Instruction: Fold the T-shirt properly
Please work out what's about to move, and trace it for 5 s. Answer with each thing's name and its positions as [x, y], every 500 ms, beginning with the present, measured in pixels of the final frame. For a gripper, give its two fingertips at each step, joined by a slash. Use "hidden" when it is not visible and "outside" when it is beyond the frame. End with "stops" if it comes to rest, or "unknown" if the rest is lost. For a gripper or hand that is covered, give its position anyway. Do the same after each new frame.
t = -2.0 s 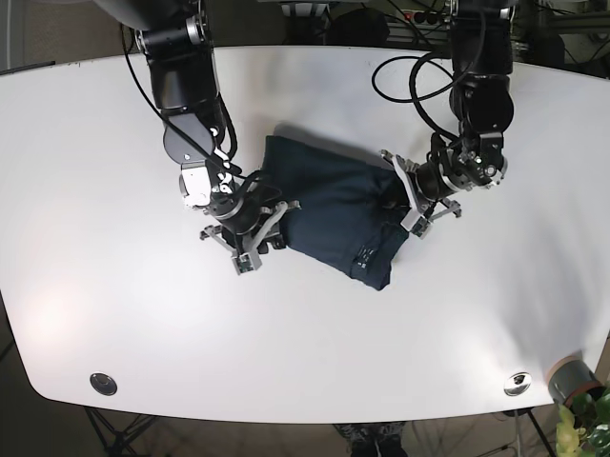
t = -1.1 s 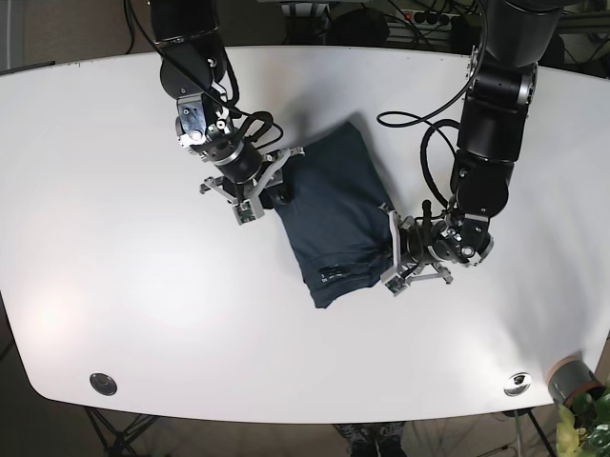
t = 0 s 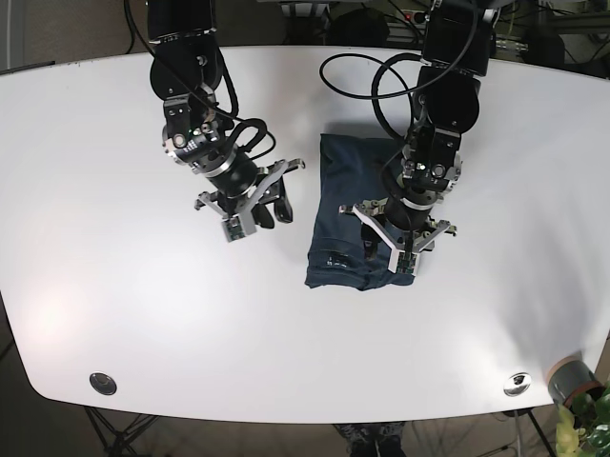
folded dark blue T-shirt: [369, 211] [369, 211] [446, 214] [545, 187] [591, 168] [591, 174] stops
robot's left gripper: [393, 264]/[371, 260] [386, 235]/[364, 231] [464, 223]/[432, 216] [570, 197]/[544, 189] outside/[595, 180] [604, 237]/[576, 224] [557, 231]/[524, 220] [512, 180]/[476, 174] [495, 157]/[459, 153] [489, 168]/[454, 164] [488, 162]/[452, 158]
robot's right gripper: [283, 221]/[268, 225] [259, 221]/[245, 224] [247, 229]/[233, 232] [228, 225]/[213, 227] [222, 222]/[206, 224] [223, 213]/[207, 216] [209, 189]/[194, 191] [198, 146]/[183, 149] [198, 142]/[184, 144] [207, 212]/[191, 216] [298, 248]/[268, 268]

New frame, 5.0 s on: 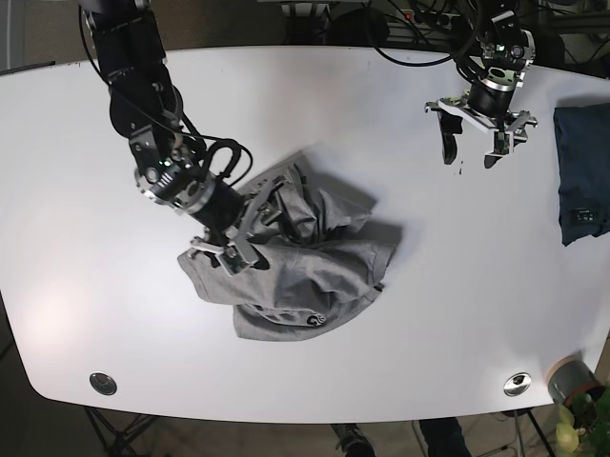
folded dark blue T-shirt: [591, 174] [591, 174] [599, 228] [600, 277] [600, 303] hidden hidden hidden hidden hidden hidden
grey T-shirt with black lettering: [288, 257] [288, 257] [288, 257] [287, 257] [287, 257] [284, 260] [280, 269] [275, 278] [273, 283] stops
robot's left gripper: [488, 162]/[452, 158] [486, 158]/[451, 154] [483, 155]/[449, 151] [481, 150]/[447, 147] [481, 150]/[447, 146] [482, 160]/[448, 157] [449, 185]/[413, 175] [396, 230]/[359, 212] [381, 272]/[345, 256] [360, 300]/[327, 288] [348, 280]/[329, 272]
robot's right gripper: [298, 248]/[268, 268] [365, 231]/[346, 260] [383, 226]/[368, 255] [371, 252]/[353, 279] [354, 263]/[344, 276] [352, 293]/[350, 296] [298, 390]/[295, 392] [260, 433]/[257, 435] [255, 436]/[251, 438] [251, 426]/[248, 428] [229, 425]/[225, 427]

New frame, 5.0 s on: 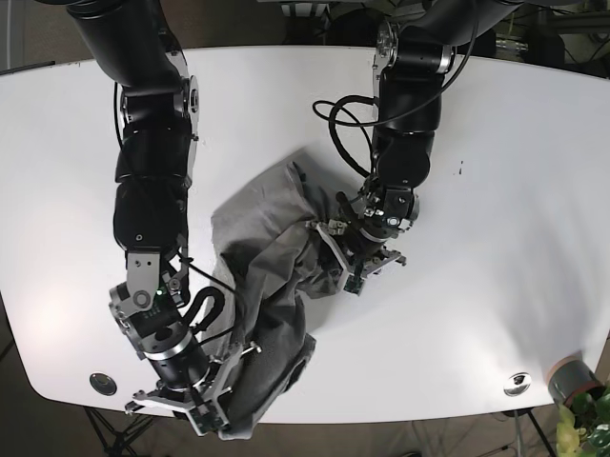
grey T-shirt with black lettering: [271, 285] [273, 297] [280, 336] [323, 385] [322, 319] [329, 247] [334, 218] [336, 201] [336, 199] stops
robot's left gripper: [348, 280]/[329, 272] [358, 270]/[355, 269] [433, 353]/[429, 352] [552, 414]/[549, 414] [565, 335]/[562, 335] [548, 235]/[545, 234] [544, 186]/[542, 185] [543, 172]/[540, 172] [546, 168]/[544, 167] stops
robot's right gripper: [229, 425]/[225, 427] [200, 436]/[196, 437] outside outside [102, 388]/[99, 388] [116, 248]/[113, 248] [116, 188]/[114, 188] [125, 197]/[101, 195] [175, 247]/[137, 249] [223, 281]/[177, 289] [234, 259]/[191, 265]

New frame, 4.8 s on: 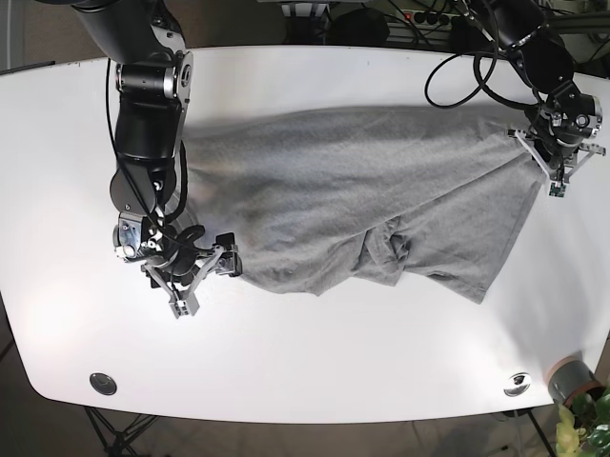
grey T-shirt with black lettering: [337, 195] [337, 195] [337, 195] [337, 197] [337, 197] [338, 197] [339, 197] [326, 224] [310, 257] [315, 362] [338, 419]
robot's left gripper: [546, 167]/[543, 167] [545, 169]/[543, 168] [539, 172]/[536, 171] [539, 172]/[536, 171] [539, 170]/[536, 170] [539, 170]/[537, 170] [539, 171]/[537, 171] [552, 198]/[549, 197] [536, 298]/[533, 297] [557, 437]/[554, 436] outside
robot's right gripper: [235, 271]/[192, 278] [240, 253]/[206, 258] [230, 254]/[228, 254] [231, 256]/[218, 258] [252, 275]/[222, 277] [271, 269]/[241, 275] [261, 269]/[259, 269] [220, 287]/[217, 287] [168, 371]/[165, 372] outside outside

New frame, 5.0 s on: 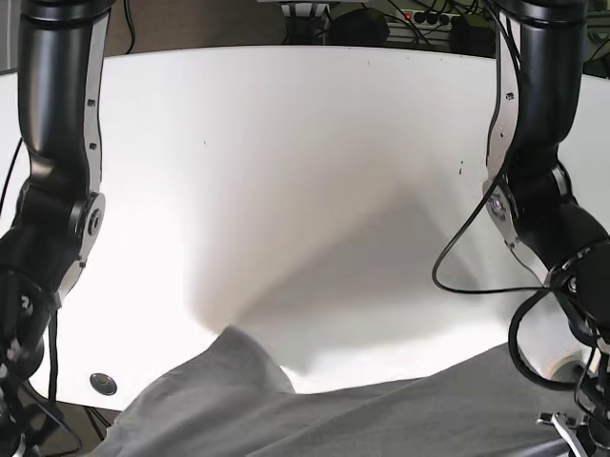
grey T-shirt with black lettering: [338, 419] [354, 348] [368, 290] [372, 286] [377, 282] [378, 280] [373, 270] [361, 244] [358, 220] [360, 211] [358, 209]
robot's left gripper: outside [536, 322]/[533, 320] [500, 219]/[497, 218] [523, 193]/[520, 192] [528, 190]/[525, 189] [528, 190]/[525, 189] [528, 186]/[526, 185] [532, 167]/[529, 166] [551, 150]/[541, 150] [554, 157]/[529, 156] [564, 185]/[538, 186]
robot's right gripper: outside [68, 352]/[66, 353] [135, 240]/[132, 241] [229, 235]/[193, 250] [247, 234]/[214, 249] [241, 229]/[226, 236] [200, 222]/[198, 223] [173, 177]/[171, 178] [177, 140]/[172, 141] [192, 162]/[153, 173] [178, 223]/[140, 232]

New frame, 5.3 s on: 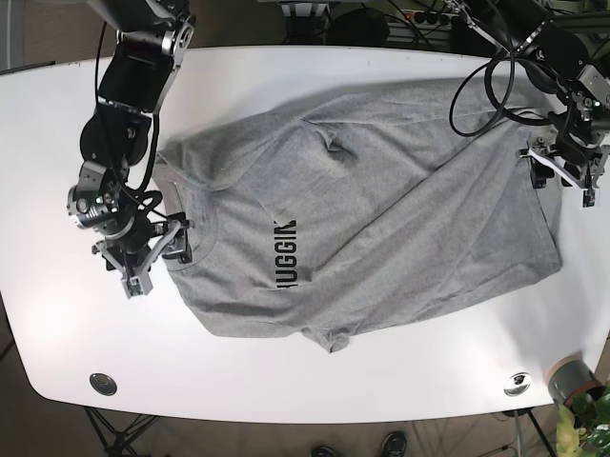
grey T-shirt with black lettering: [358, 209] [358, 209] [359, 209] [361, 209] [361, 209] [361, 209] [361, 209] [359, 210] [352, 230] [341, 298] [336, 394]
robot's left gripper: [563, 188]/[537, 189] [556, 211]/[529, 210] [554, 194]/[530, 194] [596, 220]/[572, 230] [582, 223]/[553, 237] [551, 235]/[522, 245] [531, 243]/[525, 245] [519, 248]/[518, 248] [519, 277]/[518, 277] [525, 354]/[524, 354] outside
robot's right gripper: [185, 262]/[149, 269] [189, 277]/[159, 276] [213, 279]/[184, 276] [215, 274]/[211, 274] [218, 275]/[215, 275] [219, 275]/[216, 274] [219, 274]/[215, 274] [219, 273]/[217, 273] [195, 301]/[193, 301] [165, 381]/[162, 382] outside

